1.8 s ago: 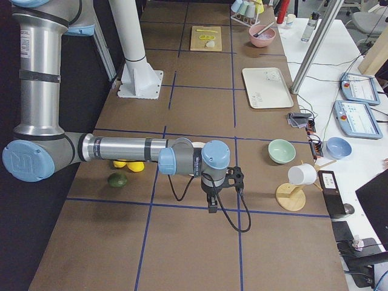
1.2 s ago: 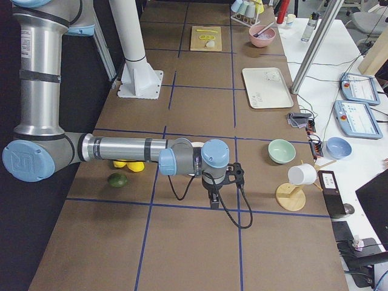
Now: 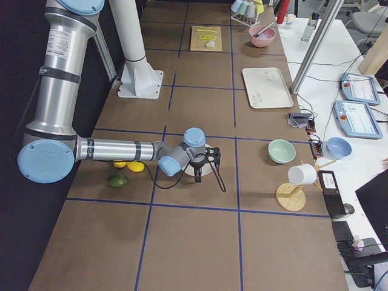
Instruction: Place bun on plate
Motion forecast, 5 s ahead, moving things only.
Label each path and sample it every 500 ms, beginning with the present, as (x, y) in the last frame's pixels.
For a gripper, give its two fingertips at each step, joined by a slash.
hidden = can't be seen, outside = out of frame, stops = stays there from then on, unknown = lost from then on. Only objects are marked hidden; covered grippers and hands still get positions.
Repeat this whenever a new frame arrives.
round cream plate: (196, 159) (197, 157) (197, 154) (198, 152) (214, 108) (214, 94) (211, 86) stops
robot's right gripper: (199, 165)/(199, 180) (197, 170)/(197, 181) (197, 174)/(197, 176) (203, 156)/(203, 156) (214, 116)/(214, 117) (211, 93)/(210, 94) (206, 93)/(206, 94) (214, 95)/(212, 102) (227, 110)/(227, 122) (228, 145)/(234, 161) (213, 175)/(218, 196)

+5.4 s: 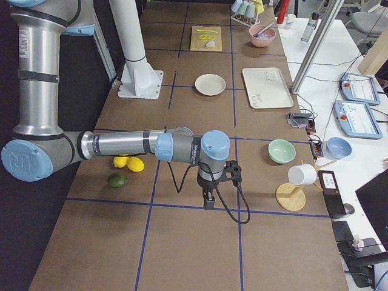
small white bun: (210, 44) (210, 44) (210, 44) (211, 44) (211, 44) (211, 44) (211, 58) (209, 70) (207, 82) (206, 86) (206, 87)
robot's left gripper: outside/(220, 2) (217, 17)/(215, 22) (213, 32)/(211, 38) (213, 41)/(211, 48) (212, 45)/(211, 48) (214, 47)/(213, 48) (213, 59)/(214, 61) (209, 82)/(209, 84) (207, 85)/(208, 88) (207, 79)/(209, 88) (209, 57)/(208, 64)

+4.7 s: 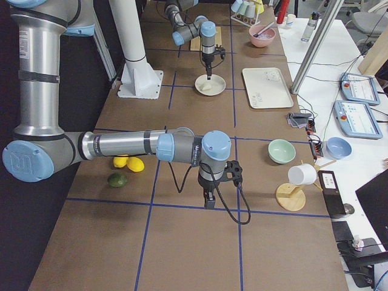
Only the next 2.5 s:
robot's left gripper: (207, 72)/(209, 81) (210, 44)/(208, 50) (218, 14)/(214, 19) outside/(213, 4) outside/(210, 0) outside/(209, 0)

